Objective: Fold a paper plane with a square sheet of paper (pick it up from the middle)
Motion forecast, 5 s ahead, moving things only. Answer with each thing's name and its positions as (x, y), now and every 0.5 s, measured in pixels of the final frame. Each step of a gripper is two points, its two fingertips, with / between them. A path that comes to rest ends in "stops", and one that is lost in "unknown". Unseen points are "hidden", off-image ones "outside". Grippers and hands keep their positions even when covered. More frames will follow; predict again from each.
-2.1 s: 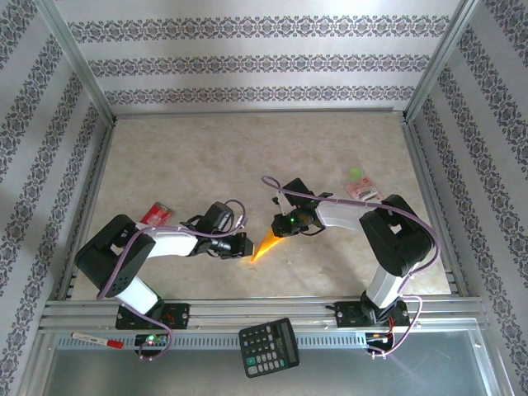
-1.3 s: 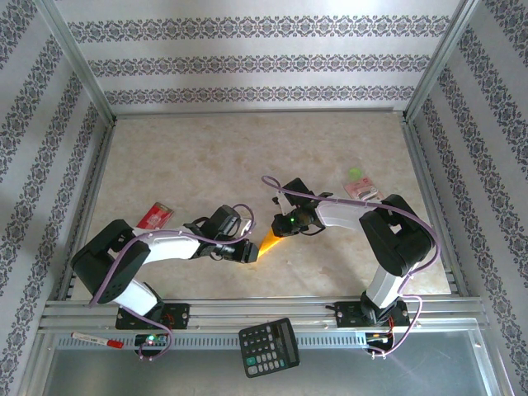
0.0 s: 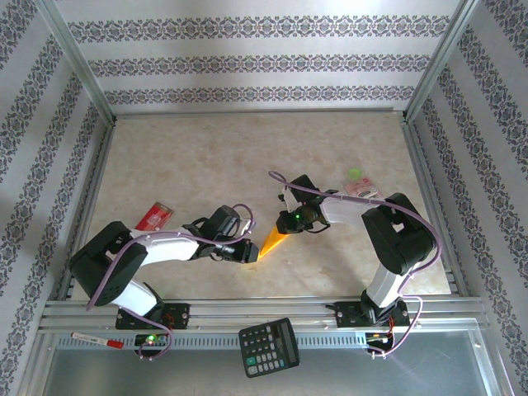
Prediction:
robot's left gripper: (255, 257)/(259, 258) (268, 256)/(269, 256) (271, 255)/(271, 255) (268, 252)/(268, 252) stops

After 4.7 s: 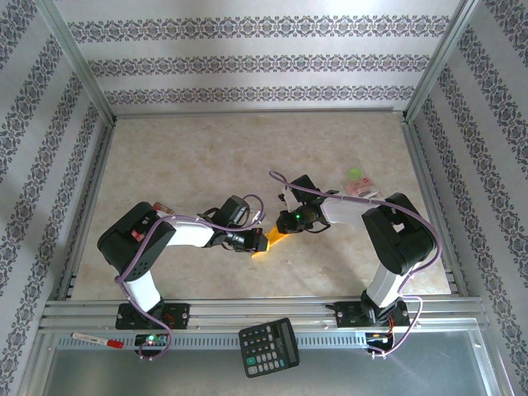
robot's left gripper: (268, 248)/(268, 248) (267, 248)/(267, 248) (267, 248)/(267, 248) (266, 248)/(267, 248) (266, 248)/(267, 248) (266, 248)/(267, 248) (266, 248)/(267, 248) (266, 248)/(266, 248) (263, 244)/(267, 244) (231, 219)/(237, 216) (231, 224)/(237, 221)
robot's right gripper: (280, 229)/(282, 229) (277, 226)/(280, 226) (275, 235)/(276, 235) (267, 237)/(268, 237) (269, 237)/(269, 237) (277, 231)/(277, 231) (293, 221)/(293, 222) (299, 217)/(299, 218) (312, 204)/(315, 207) (268, 224)/(291, 228) (277, 229)/(297, 233)

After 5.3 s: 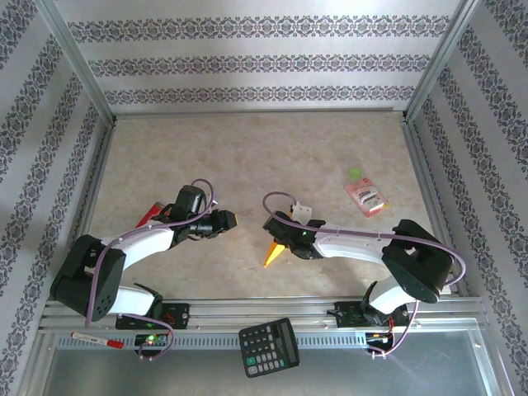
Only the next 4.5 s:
orange folded paper: (281, 237) (280, 236) (268, 233) (263, 230) (265, 226) stops
robot's left gripper: (231, 226)/(237, 223) (231, 228)/(238, 224) (234, 225)/(242, 221) (244, 238)/(253, 234) (256, 232)/(257, 232) (250, 223)/(251, 223) (247, 224)/(252, 222) (217, 200)/(229, 195) (148, 184)/(178, 180) (153, 191)/(180, 189)
robot's right gripper: (283, 231)/(300, 235) (297, 233)/(297, 233) (268, 223)/(269, 223) (274, 230)/(274, 230) (278, 228)/(278, 228) (283, 222)/(283, 222) (281, 219)/(285, 220) (313, 187)/(326, 191) (357, 186)/(386, 193) (349, 177)/(378, 180)

